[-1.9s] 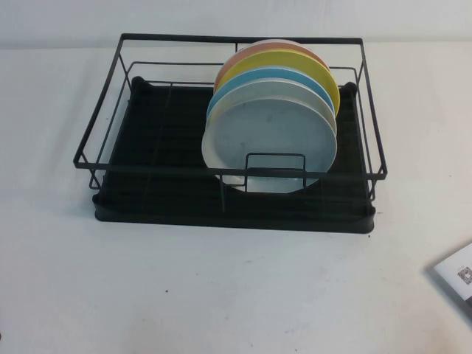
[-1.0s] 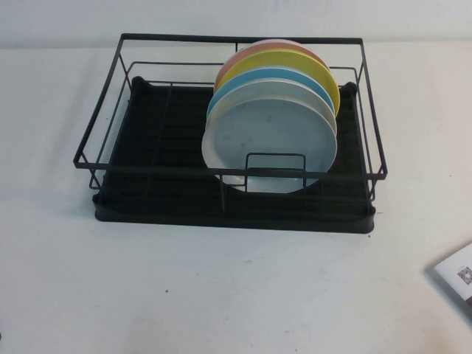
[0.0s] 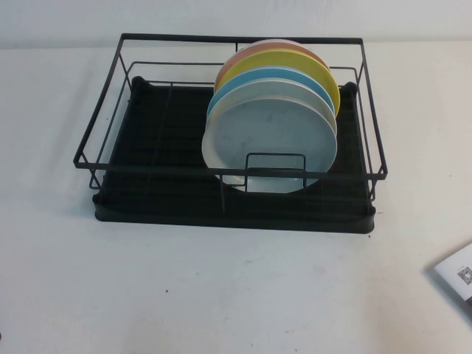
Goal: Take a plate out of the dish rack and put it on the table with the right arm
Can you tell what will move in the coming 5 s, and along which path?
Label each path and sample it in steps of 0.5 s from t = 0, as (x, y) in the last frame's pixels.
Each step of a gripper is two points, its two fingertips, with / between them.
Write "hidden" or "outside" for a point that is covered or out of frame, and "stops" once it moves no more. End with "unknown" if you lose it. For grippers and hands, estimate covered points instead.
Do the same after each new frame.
grey plate: (269, 145) (269, 145) (269, 145) (269, 145) (269, 144) (269, 143) (270, 139) (273, 116) (279, 75) (312, 61) (329, 160)
robot's right gripper: outside outside (380, 87)/(380, 87) (308, 108)/(313, 94) (294, 109)/(297, 92) (290, 117)/(293, 100) (291, 111)/(292, 103) (293, 82)/(294, 75) (305, 36)/(307, 29) outside (398, 104)/(404, 100)

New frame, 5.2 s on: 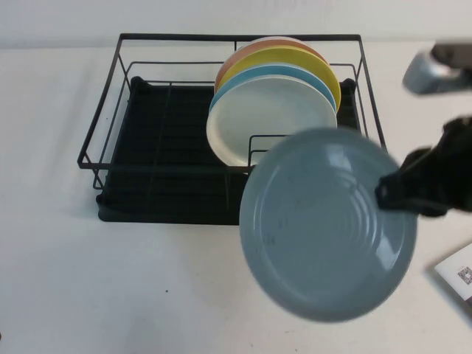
grey plate: (328, 224) (280, 264) (269, 271) (266, 270) (260, 278) stops
robot's right gripper: (384, 192)/(391, 190) (332, 255)/(338, 257) (317, 266)/(323, 268) (314, 270)/(326, 273) (314, 266)/(335, 269) (350, 248)/(352, 248) (419, 318)/(419, 318) outside outside outside outside

